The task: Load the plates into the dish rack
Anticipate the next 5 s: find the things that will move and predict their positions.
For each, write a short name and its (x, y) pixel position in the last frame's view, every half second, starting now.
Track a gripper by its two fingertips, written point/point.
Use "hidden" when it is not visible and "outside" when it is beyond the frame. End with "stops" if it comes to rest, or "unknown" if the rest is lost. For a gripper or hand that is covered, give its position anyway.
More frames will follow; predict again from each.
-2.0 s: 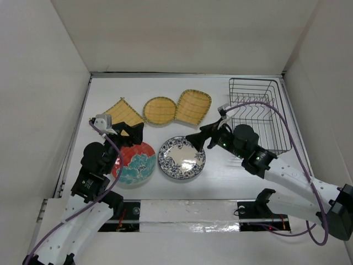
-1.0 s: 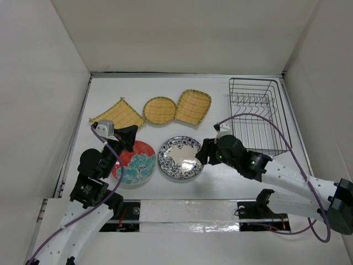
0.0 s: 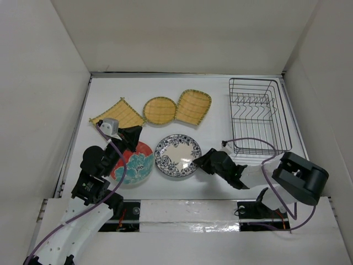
blue floral white plate: (178, 156) (175, 166) (214, 142) (268, 97) (281, 83) (283, 83) (287, 84) (281, 91) (275, 98) (275, 100) hidden
robot's left gripper: (140, 125)/(141, 125) (140, 125)/(141, 125) (139, 125)/(139, 125) (135, 126)/(136, 126) (135, 128)/(136, 129) (135, 129)/(136, 129) (136, 129)/(137, 130) (136, 129)/(137, 130) (135, 130)/(136, 130) (135, 130)/(136, 130) (134, 128)/(134, 128)
robot's right gripper: (195, 161)/(198, 163) (194, 169)/(194, 169) (221, 145)/(221, 145) (287, 90)/(288, 91) (298, 83)/(299, 83) (294, 85)/(294, 85) (305, 83)/(306, 83) (297, 91)/(298, 91) (290, 99)/(291, 99) (288, 84)/(303, 89) (193, 109)/(194, 108)

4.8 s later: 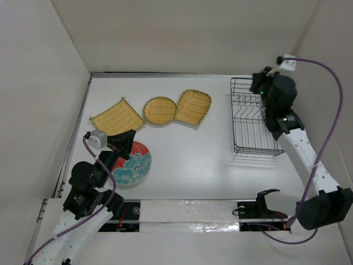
red and teal plate: (130, 163) (130, 163) (130, 164) (141, 166) (199, 121) (277, 83) (274, 87) (274, 87) (277, 87) (273, 94) (270, 99)
robot's right gripper: (253, 74)/(253, 74) (158, 155)/(169, 152) (142, 157)/(148, 157) (158, 161)/(158, 161) (197, 119)/(198, 119) (290, 83)/(291, 84) (288, 82)/(289, 82) (287, 81)/(288, 81) (292, 81)/(293, 81) (285, 92)/(286, 92) (277, 86)/(291, 90)

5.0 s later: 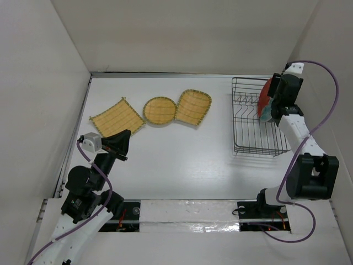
scoop-shaped bamboo plate: (193, 107) (193, 107) (193, 107) (193, 106) (194, 102) (218, 85) (247, 81) (254, 89) (259, 93) (257, 99) (254, 102)
robot's right gripper: (277, 86)/(291, 90) (238, 73)/(238, 73) (203, 103)/(214, 107) (202, 111)/(208, 115) (205, 109)/(206, 109) (228, 86)/(229, 86) (269, 71)/(270, 72) (266, 82)/(267, 82) (277, 79)/(278, 79) (266, 93)/(266, 93) (256, 100)/(266, 99)

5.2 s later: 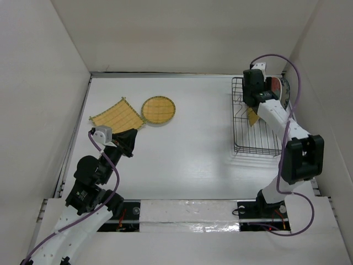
round bamboo plate: (158, 110) (158, 110) (158, 110) (158, 110) (161, 102) (175, 83) hidden hidden (247, 98) (250, 100) (250, 100)
robot's left gripper: (135, 128)/(136, 128) (136, 127)/(136, 127) (133, 125)/(133, 125) (132, 125)/(132, 125) (132, 125)/(132, 125) (130, 127)/(131, 127) (126, 130)/(127, 130) (126, 130)/(128, 131) (126, 130)/(128, 131) (127, 129)/(129, 129) (132, 127)/(132, 127)
robot's right gripper: (254, 95)/(268, 95) (189, 102)/(190, 102) (177, 111)/(185, 114) (170, 106)/(175, 110) (172, 109)/(172, 109) (222, 65)/(222, 66) (266, 76)/(267, 76) (262, 84)/(263, 84) (256, 95)/(257, 95) (246, 100)/(261, 102) (202, 90)/(202, 90)

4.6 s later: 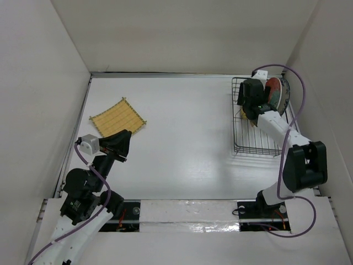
square bamboo plate: (117, 119) (117, 119) (117, 119) (117, 119) (118, 121) (126, 124) (141, 93) (190, 82) (253, 72) (265, 83) (256, 90)
robot's right gripper: (247, 97)/(262, 100) (188, 95)/(189, 95) (146, 123)/(154, 124) (136, 121)/(143, 123) (140, 122)/(141, 122) (149, 121)/(150, 121) (164, 95)/(165, 96) (217, 78)/(218, 79) (277, 77)/(278, 78) (287, 82)/(288, 84) (276, 83)/(278, 84)

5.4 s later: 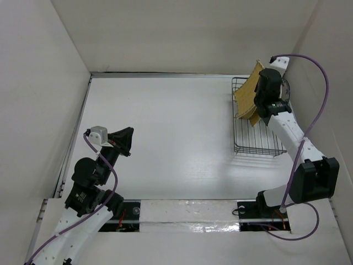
square bamboo plate: (251, 91) (246, 90) (240, 91) (242, 92) (247, 93) (250, 93) (249, 93) (249, 91) (262, 76) (257, 82) (249, 92)
robot's right gripper: (268, 81)/(270, 82) (263, 73)/(265, 73) (251, 81)/(253, 81) (253, 84)/(257, 85) (256, 91)/(270, 96) (266, 89)/(282, 98) (264, 95)/(270, 98) (262, 91)/(264, 91) (275, 77)/(277, 78) (268, 82)/(270, 82) (255, 94)/(257, 95)

